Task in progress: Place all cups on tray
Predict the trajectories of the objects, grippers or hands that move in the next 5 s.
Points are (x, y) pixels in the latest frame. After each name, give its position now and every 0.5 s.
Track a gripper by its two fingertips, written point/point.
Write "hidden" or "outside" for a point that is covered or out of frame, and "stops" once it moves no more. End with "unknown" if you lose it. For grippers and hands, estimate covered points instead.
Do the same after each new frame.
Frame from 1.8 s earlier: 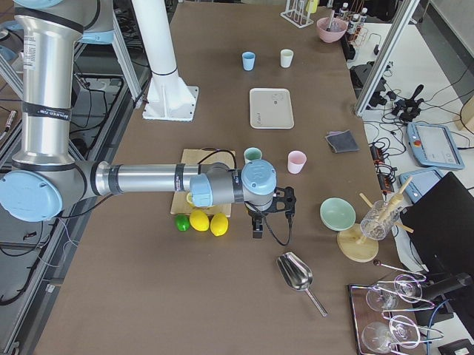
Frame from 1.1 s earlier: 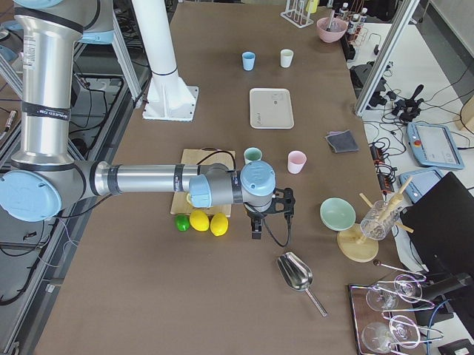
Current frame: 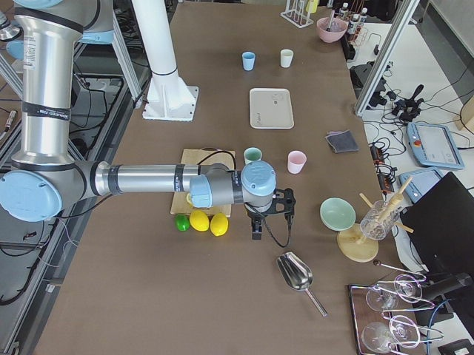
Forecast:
robot's left gripper: outside outside outside outside (270, 5)/(270, 7) (265, 18)/(265, 21) (264, 21)/(264, 24) (258, 32)/(258, 36) stops
robot's right gripper: (257, 207)/(257, 233) (257, 208)/(257, 233) (257, 209)/(256, 234) (260, 204)/(259, 229) (265, 190)/(263, 214) (270, 162)/(266, 183) (263, 145)/(260, 164) (260, 140)/(257, 158) (258, 144)/(256, 162) (254, 150)/(251, 167) (251, 155)/(249, 168)

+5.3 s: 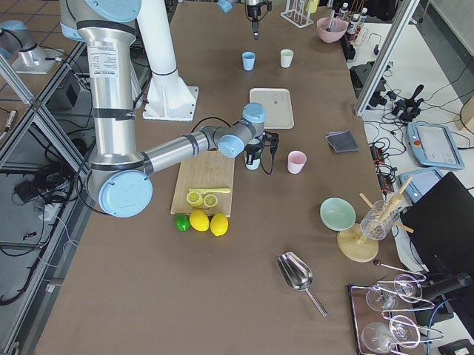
mint green cup: (253, 158) (257, 142) (259, 128) (261, 114) (262, 104) (260, 105) (257, 106) (260, 108) (263, 111) (266, 114) (266, 114)
light blue cup: (248, 61) (248, 61) (248, 61) (248, 61) (248, 61) hidden hidden hidden hidden (258, 59) hidden
robot's left gripper: (256, 34)/(256, 39) (256, 34)/(256, 38) (252, 40)/(251, 45) (247, 48)/(246, 53) (247, 52)/(247, 56) (248, 56)/(248, 57) (252, 52)/(252, 52) (255, 52)/(255, 52) (256, 53)/(256, 53) (257, 55)/(257, 55) (258, 69)/(258, 69)
robot's right gripper: (250, 160)/(250, 163) (255, 146)/(254, 147) (262, 126)/(261, 126) (263, 113)/(263, 114) (261, 105)/(261, 105) (258, 104)/(258, 104) (255, 107)/(255, 108) (258, 110)/(258, 111) (261, 115)/(261, 115) (266, 112)/(265, 117) (276, 98)/(272, 113)

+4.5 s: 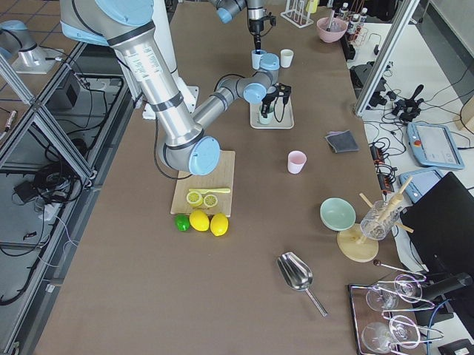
light blue cup: (258, 59) hidden hidden hidden (258, 91) (258, 91) (258, 91) (258, 91) (258, 91) (258, 91) hidden
pink cup: (296, 162) (296, 162) (296, 162) (296, 162) (296, 162) (296, 162) (296, 162) (296, 162) (296, 161) (294, 154) (294, 141)
robot's left gripper: (257, 55)/(257, 55) (258, 69)/(258, 69) (260, 80)/(260, 80) (258, 85)/(258, 85) (257, 85)/(257, 86) (258, 81)/(259, 86) (263, 68)/(264, 74) (270, 50)/(270, 57) (277, 37)/(277, 44) (282, 27)/(280, 33) (281, 25)/(279, 32)
robot's right gripper: (266, 112)/(265, 117) (276, 98)/(272, 113) (282, 104)/(279, 119) (291, 126)/(289, 142) (295, 136)/(293, 152) (296, 144)/(294, 160) (301, 156)/(300, 173) (298, 159)/(297, 175) (293, 160)/(293, 172) (293, 157)/(293, 158) (297, 141)/(297, 142)

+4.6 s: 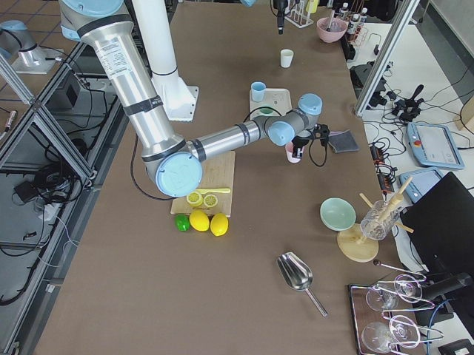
pink cup: (294, 152) (295, 137) (295, 123) (295, 111) (293, 108) (290, 107) (287, 107) (286, 109) stops
robot's left gripper: (282, 26)/(280, 32) (282, 27)/(279, 34) (289, 37)/(287, 43) (291, 43)/(290, 49) (288, 46)/(286, 53) (285, 53)/(285, 55) (290, 48)/(290, 49) (290, 55)/(290, 55) (285, 63)/(286, 63) (278, 73)/(279, 73) (276, 82)/(276, 83)
robot's right gripper: (294, 153)/(294, 153) (298, 136)/(298, 137) (297, 121)/(296, 121) (293, 115)/(293, 115) (291, 110)/(290, 111) (287, 108)/(287, 109) (285, 108)/(285, 108) (284, 112)/(283, 112) (286, 107)/(284, 113) (295, 96)/(291, 110) (300, 102)/(296, 117)

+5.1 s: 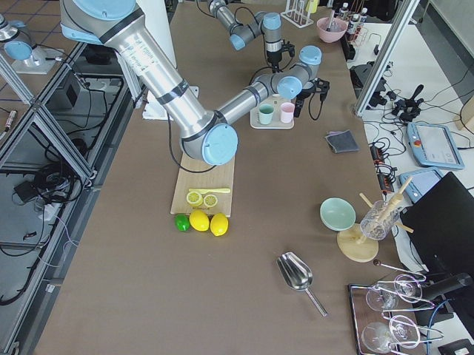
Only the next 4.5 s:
robot's left gripper: (276, 83)/(276, 83) (274, 88)/(275, 88) (277, 80)/(278, 85) (286, 51)/(285, 59) (289, 29)/(289, 36) (284, 20)/(284, 27) outside/(279, 8) outside stops
robot's right gripper: (300, 103)/(296, 118) (302, 108)/(299, 123) (305, 114)/(301, 129) (299, 132)/(297, 149) (286, 164)/(286, 183) (277, 195)/(279, 216) (265, 215)/(268, 239) (260, 219)/(262, 244) stops

